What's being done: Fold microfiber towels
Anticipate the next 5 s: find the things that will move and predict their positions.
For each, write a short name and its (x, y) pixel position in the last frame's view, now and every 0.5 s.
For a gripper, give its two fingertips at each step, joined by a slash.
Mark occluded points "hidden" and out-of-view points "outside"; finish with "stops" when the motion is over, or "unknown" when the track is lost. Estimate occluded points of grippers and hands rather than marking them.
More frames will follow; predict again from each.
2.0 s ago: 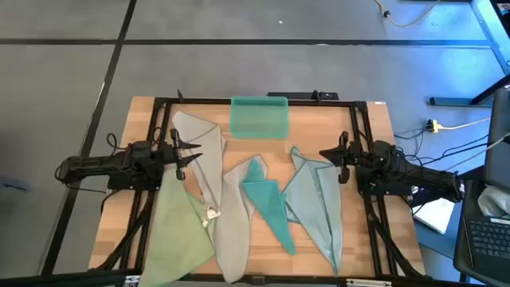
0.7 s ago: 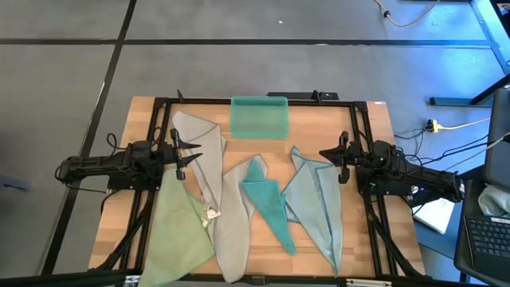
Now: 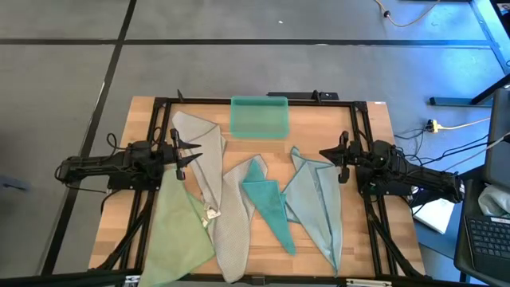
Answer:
robot's left gripper: (202, 147)/(203, 154) (202, 147)/(203, 154) (202, 147)/(203, 154) (202, 147)/(203, 153) (164, 115)/(160, 119) (227, 134)/(226, 139) (258, 144)/(257, 147) (244, 165)/(246, 169) (230, 176)/(233, 180) (250, 189)/(249, 195) (250, 187)/(249, 193)
robot's right gripper: (320, 152)/(320, 151) (320, 152)/(320, 151) (325, 142)/(325, 141) (327, 134)/(327, 133) (288, 118)/(288, 117) (272, 129)/(271, 129) (278, 140)/(278, 140) (306, 161)/(308, 158) (310, 169)/(315, 161) (311, 174)/(317, 164) (314, 185)/(320, 177)

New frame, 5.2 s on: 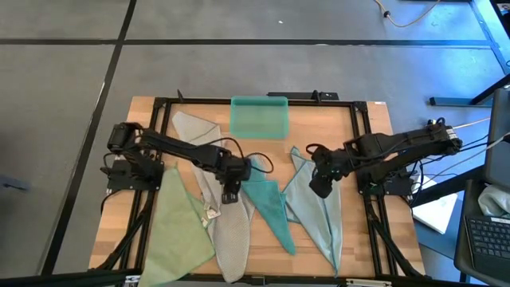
grey waffle towel: (236, 217) (236, 217) (235, 216) (234, 215) (233, 214) (221, 199) (197, 174) (192, 170) stops
light grey towel: (203, 155) (203, 155) (203, 155) (203, 155) (202, 155) (200, 147) (197, 138) stops
teal towel: (269, 203) (269, 203) (268, 202) (267, 202) (267, 201) (257, 199) stops
robot's left gripper: (235, 186)/(235, 192) (228, 200)/(228, 206) (237, 197)/(235, 203) (244, 199)/(240, 205) (226, 194)/(224, 197) (196, 179)/(196, 179) (180, 148)/(180, 148) (175, 130)/(176, 134) (244, 159)/(243, 165) (247, 188)/(245, 194) (242, 188)/(240, 194)
robot's right gripper: (313, 184)/(320, 175) (310, 175)/(317, 166) (311, 177)/(317, 167) (310, 178)/(317, 168) (308, 175)/(315, 165) (306, 177)/(313, 168) (304, 175)/(311, 165) (304, 179)/(312, 170) (304, 183)/(311, 175) stops

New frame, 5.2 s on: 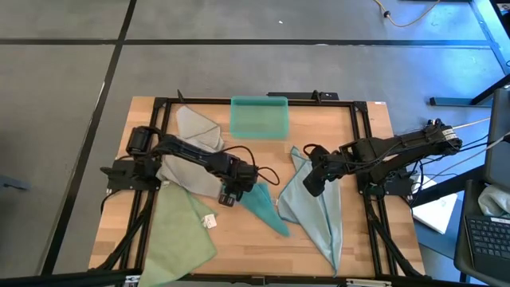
teal towel: (255, 200) (237, 186) (219, 172) (205, 161) stops
robot's left gripper: (236, 189)/(235, 190) (212, 171)/(212, 171) (177, 150)/(177, 151) (217, 151)/(218, 155) (249, 178)/(248, 183) (283, 216)/(281, 221) (290, 212)/(288, 222) (283, 213)/(280, 223) (283, 212)/(280, 221) (282, 210)/(281, 215) (267, 206)/(267, 206)
robot's right gripper: (307, 182)/(315, 174) (306, 175)/(313, 166) (305, 171)/(313, 163) (290, 191)/(294, 180) (289, 212)/(294, 203) (311, 201)/(315, 192) (318, 217)/(321, 207) (317, 214)/(321, 205) (316, 211)/(320, 202) (316, 211)/(320, 202) (319, 208)/(323, 199)

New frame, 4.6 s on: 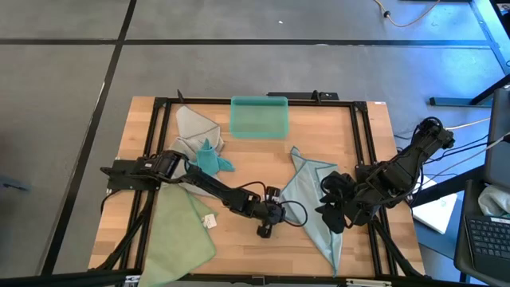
light blue towel: (316, 203) (304, 202) (288, 201) (271, 202) stops
robot's left gripper: (282, 211)/(281, 213) (263, 205)/(263, 205) (241, 208)/(241, 208) (223, 212)/(223, 215) (228, 197)/(229, 201) (237, 184)/(238, 186) (234, 156)/(235, 159) stops
robot's right gripper: (316, 211)/(321, 202) (319, 208)/(324, 199) (312, 227)/(316, 219) (311, 218)/(316, 210) (294, 206)/(300, 201) (289, 175)/(300, 170) (290, 173)/(300, 166) (289, 175)/(299, 169) (289, 172)/(298, 167) stops

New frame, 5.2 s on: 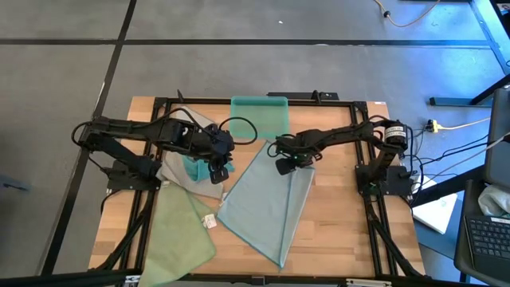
light blue towel: (269, 202) (269, 202) (271, 202) (272, 203) (273, 203) (275, 203) (276, 204) (277, 204) (277, 204) (282, 206) (290, 209)
robot's left gripper: (231, 156)/(232, 159) (231, 156)/(232, 159) (231, 156)/(232, 159) (231, 156)/(232, 159) (231, 156)/(232, 159) (232, 155)/(233, 158) (231, 167)/(232, 170) (232, 169)/(234, 171) stops
robot's right gripper: (291, 169)/(299, 167) (291, 169)/(295, 167) (298, 170)/(298, 169) (301, 174)/(304, 171) (307, 174)/(307, 174) (326, 186)/(327, 185) (353, 194)/(353, 192) (324, 205)/(325, 203) (321, 204)/(322, 203) (330, 209)/(330, 209) (345, 222)/(345, 222)

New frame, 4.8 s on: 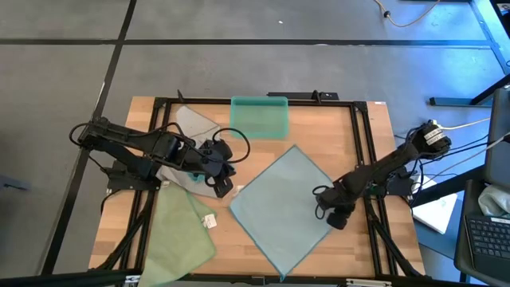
light blue towel: (290, 209) (291, 209) (291, 209) (291, 209) (283, 201) (279, 194) stops
robot's left gripper: (234, 170)/(235, 173) (235, 170)/(236, 173) (256, 189)/(255, 192) (244, 206)/(243, 208) (241, 208)/(241, 211) (240, 185)/(240, 188) (238, 179)/(238, 182) (228, 205)/(227, 209) (236, 207)/(236, 211) (229, 220)/(229, 225) (229, 220)/(229, 225)
robot's right gripper: (345, 219)/(345, 218) (321, 218)/(321, 218) (315, 213)/(316, 213) (320, 206)/(320, 206) (310, 189)/(310, 189) (303, 174)/(303, 173) (288, 181)/(288, 181) (302, 232)/(302, 226) (306, 259)/(304, 245) (307, 254)/(305, 243) (301, 260)/(299, 249)

